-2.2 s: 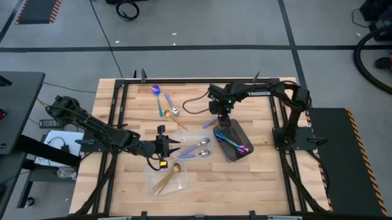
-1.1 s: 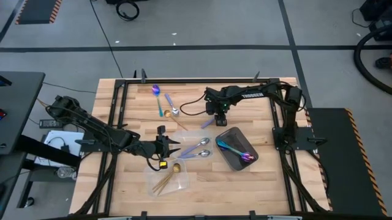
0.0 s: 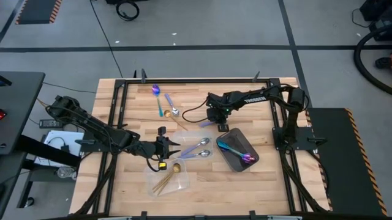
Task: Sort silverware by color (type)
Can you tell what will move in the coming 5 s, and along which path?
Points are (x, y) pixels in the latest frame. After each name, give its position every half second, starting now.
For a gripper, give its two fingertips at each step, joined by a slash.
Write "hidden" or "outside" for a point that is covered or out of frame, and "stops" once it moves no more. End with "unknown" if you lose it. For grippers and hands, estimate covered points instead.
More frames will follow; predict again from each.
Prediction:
purple-handled silver spoon: (212, 122) (208, 120) (205, 117) (196, 123) (192, 141) (192, 143) (193, 144) (193, 146) stops
robot's left gripper: (181, 145)/(181, 150) (180, 145)/(180, 150) (180, 144)/(180, 149) (175, 145)/(175, 150) (174, 151)/(173, 156) (174, 152)/(173, 157) (174, 151)/(173, 157) (174, 151)/(173, 157) (174, 152)/(174, 157) (175, 147)/(175, 153) (178, 140)/(179, 145)
robot's right gripper: (216, 123)/(215, 122) (216, 122)/(216, 121) (212, 117)/(212, 116) (203, 120)/(203, 120) (199, 137)/(199, 137) (197, 139)/(197, 139) (199, 141)/(199, 140) (198, 143)/(197, 143) (199, 144)/(199, 143) (200, 145)/(199, 141) (203, 140)/(202, 135)

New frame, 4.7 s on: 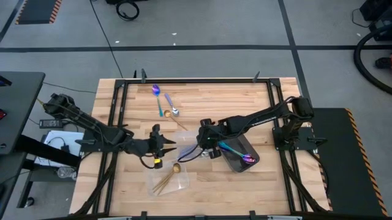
robot's left gripper: (176, 143)/(177, 148) (178, 140)/(179, 145) (179, 137)/(180, 141) (178, 127)/(180, 130) (176, 125)/(178, 128) (175, 128)/(177, 131) (175, 122)/(178, 125) (177, 119)/(179, 123) (172, 116)/(175, 119) (175, 125)/(178, 128) (175, 119)/(175, 123)
robot's right gripper: (202, 144)/(201, 140) (206, 142)/(205, 138) (211, 151)/(211, 146) (216, 153)/(217, 148) (221, 147)/(221, 143) (223, 146)/(224, 141) (222, 149)/(223, 144) (222, 149)/(223, 145) (222, 153)/(222, 148) stops

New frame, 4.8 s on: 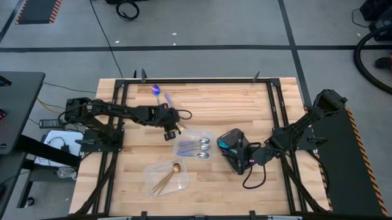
gold spoon: (175, 120) (175, 120) (175, 120) hidden hidden hidden (179, 119) (183, 136) (175, 153) (167, 170) (164, 179)
robot's left gripper: (174, 121)/(175, 125) (175, 117)/(175, 121) (174, 116)/(174, 121) (173, 120)/(172, 123) (170, 123)/(170, 123) (174, 118)/(174, 119) (174, 121)/(174, 121) (178, 138)/(178, 138) (173, 161)/(173, 161) (168, 177)/(168, 177) (160, 180)/(160, 181)

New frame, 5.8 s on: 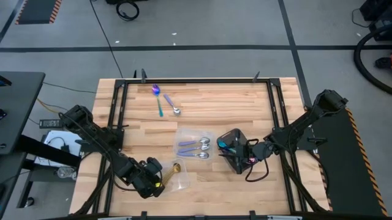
robot's left gripper: (160, 181)/(160, 181) (158, 179)/(160, 181) (160, 161)/(163, 165) (162, 148)/(164, 150) (159, 131)/(162, 133) (161, 122)/(162, 122) (162, 111)/(164, 112) (156, 102)/(163, 104) (156, 102)/(162, 103) (156, 102)/(160, 103) (158, 106)/(159, 106)
robot's right gripper: (218, 154)/(218, 149) (219, 156)/(219, 150) (219, 158)/(219, 153) (220, 161)/(219, 156) stops

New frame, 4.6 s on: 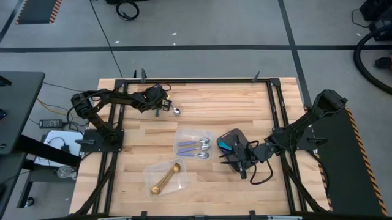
iridescent spoon: (158, 100) (159, 103) (163, 104) (168, 106) (177, 112) (186, 117) (191, 122) (202, 119) (206, 118) (208, 119) (211, 121)
robot's left gripper: (156, 103)/(159, 103) (159, 107)/(159, 107) (161, 107)/(162, 107) (168, 107)/(169, 107) (178, 109)/(178, 110) (187, 119)/(187, 119) (191, 122)/(191, 122) (201, 116)/(201, 117) (208, 116)/(208, 116) (211, 116)/(210, 116) (211, 116)/(211, 117)
robot's right gripper: (220, 163)/(219, 157) (220, 163)/(220, 158) (220, 163)/(220, 158) (220, 162)/(220, 157) (221, 151)/(221, 147) (222, 143)/(223, 138) (212, 127)/(213, 122) (211, 121)/(213, 117) (210, 123)/(211, 119) stops

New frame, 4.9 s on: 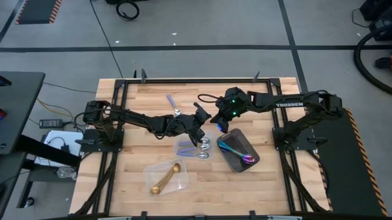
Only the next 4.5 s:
iridescent spoon: (209, 119) (219, 126) (232, 138) (237, 148) stops
robot's left gripper: (211, 116)/(210, 116) (212, 123)/(212, 127) (205, 145)/(204, 149) (198, 144)/(197, 146) (194, 128)/(194, 130) (191, 115)/(192, 117) (186, 113)/(187, 116) (179, 111)/(180, 114) (178, 113)/(177, 118) (179, 111)/(179, 117)
robot's right gripper: (210, 121)/(210, 121) (218, 128)/(218, 128) (234, 144)/(234, 143) (243, 152)/(243, 152) (239, 150)/(239, 150) (240, 150)/(240, 149) (239, 153)/(240, 151) (240, 156)/(240, 155) (237, 155)/(237, 153) (235, 156)/(235, 154)

